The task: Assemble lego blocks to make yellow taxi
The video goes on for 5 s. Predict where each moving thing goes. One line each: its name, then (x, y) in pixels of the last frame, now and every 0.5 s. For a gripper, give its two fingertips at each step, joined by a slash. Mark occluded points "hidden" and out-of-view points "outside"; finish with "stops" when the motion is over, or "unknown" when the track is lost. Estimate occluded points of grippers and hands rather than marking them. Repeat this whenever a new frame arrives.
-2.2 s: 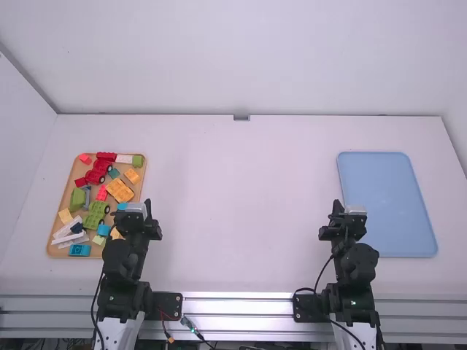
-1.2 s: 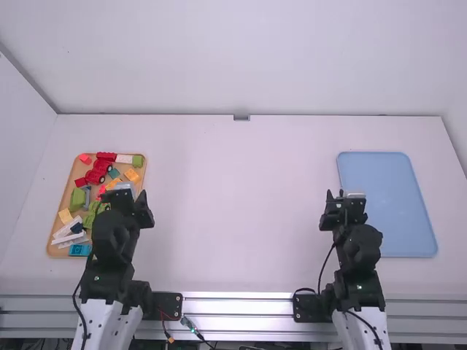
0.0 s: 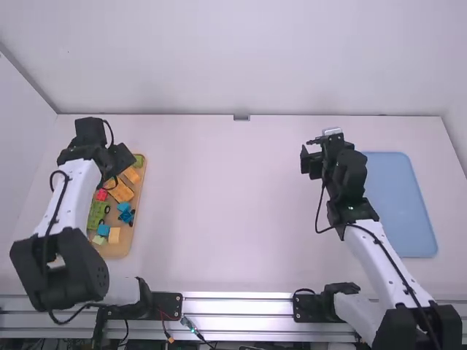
yellow wheeled car base: (120, 190) (120, 190) (120, 190) (120, 191) (120, 191) (121, 192) (122, 192) (121, 193) (122, 179) (184, 187) (232, 206)
robot's left gripper: (102, 177)/(126, 159) (100, 195)/(122, 175) (106, 195)/(128, 176) (111, 201)/(130, 184) (115, 201)/(132, 187) (118, 202)/(132, 189) (117, 203)/(133, 190) (119, 203)/(132, 192) (117, 189)/(131, 179) (181, 168)/(195, 173) (231, 205)/(231, 221)
robot's right gripper: (304, 145)/(336, 139) (297, 142)/(330, 134) (293, 143)/(326, 134) (293, 143)/(326, 134) (293, 142)/(326, 134) stops

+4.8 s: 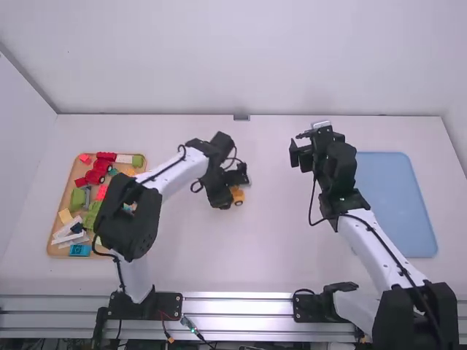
yellow wheeled car base: (230, 196) (234, 221) stops
robot's left gripper: (221, 190)/(226, 205) (229, 212)/(228, 228) (231, 195)/(234, 223) (169, 167)/(193, 181) (109, 189)/(138, 179) (64, 225)/(90, 204) (45, 226)/(73, 210) (51, 224)/(72, 212) (54, 222)/(70, 212) (55, 220)/(70, 211) (60, 221)/(73, 213)

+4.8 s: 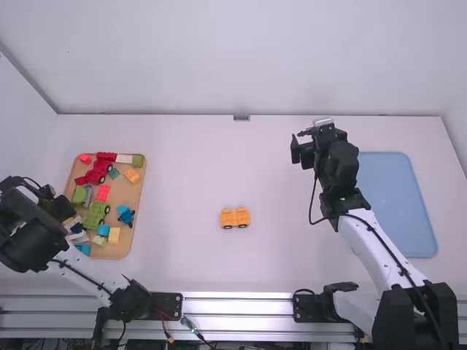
pale yellow brick: (66, 217) (66, 217) (69, 219) (94, 194) hidden hidden hidden (205, 218) stops
large green block: (79, 197) (79, 197) (79, 197) hidden hidden (88, 190) stops
robot's left gripper: (60, 222)/(74, 213) (61, 221)/(73, 213) (66, 220)/(72, 216) (89, 194)/(96, 191) (160, 177)/(166, 180) (198, 205)/(200, 212) (204, 215)/(205, 222) (203, 204)/(208, 230) (205, 197)/(211, 224) (197, 191)/(202, 218) (205, 207)/(206, 227)
robot's right gripper: (295, 135)/(329, 127) (295, 135)/(329, 127) (295, 135)/(329, 127) (295, 136)/(328, 128) (294, 139)/(328, 130) (294, 140)/(327, 132) (294, 140)/(327, 132) (294, 143)/(327, 134) (291, 143)/(324, 134) (265, 165)/(287, 145) (253, 188)/(264, 162)

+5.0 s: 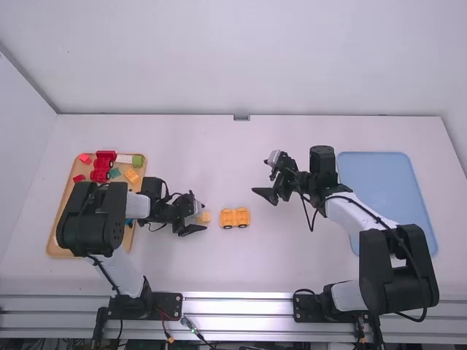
pale yellow brick: (204, 217) (204, 213) (204, 209) (205, 204) (207, 202) (215, 205) (222, 208) (226, 208) (230, 208) (224, 211) (214, 214)
robot's left gripper: (205, 207)/(206, 227) (203, 212)/(206, 224) (203, 208)/(205, 216) (205, 200)/(207, 208) (205, 195)/(207, 204) (212, 202)/(213, 211) (222, 206)/(223, 214) (232, 204)/(232, 212) (232, 205)/(232, 213) (232, 204)/(232, 216) (233, 202)/(233, 218)
robot's right gripper: (253, 188)/(264, 162) (245, 194)/(255, 167) (246, 196)/(256, 168) (242, 207)/(249, 179) (236, 227)/(237, 201) (235, 223)/(236, 204) (237, 220)/(238, 205) stops

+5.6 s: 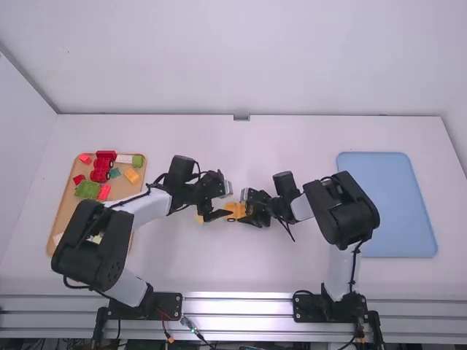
pale yellow brick: (202, 217) (202, 217) (204, 215) (204, 215) (204, 214) (205, 214) (215, 204) (231, 209) stops
robot's left gripper: (227, 184)/(232, 212) (207, 190)/(221, 212) (196, 193)/(215, 213) (190, 205)/(207, 220) (202, 210)/(209, 219) (204, 211)/(209, 218) (215, 201)/(218, 208) (234, 204)/(235, 213) (234, 204)/(234, 213) (234, 202)/(234, 215) (235, 198)/(236, 213)

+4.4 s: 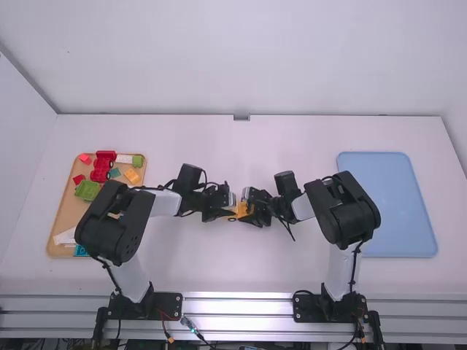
robot's left gripper: (234, 205)/(234, 213) (234, 197)/(236, 216) (235, 203)/(235, 203) (235, 208)/(235, 208) (235, 208)/(235, 208) (231, 185)/(237, 208) (183, 148)/(203, 167) (129, 185)/(157, 178) (93, 218)/(125, 212) (106, 227)/(122, 226) (107, 230)/(126, 229)
robot's right gripper: (240, 217)/(242, 202) (240, 217)/(242, 202) (240, 217)/(242, 202) (239, 218)/(241, 202) (239, 218)/(242, 202) (239, 216)/(242, 200) (240, 219)/(246, 194) (259, 210)/(268, 184) (262, 197)/(271, 169) (261, 186)/(271, 158) (260, 182)/(271, 154)

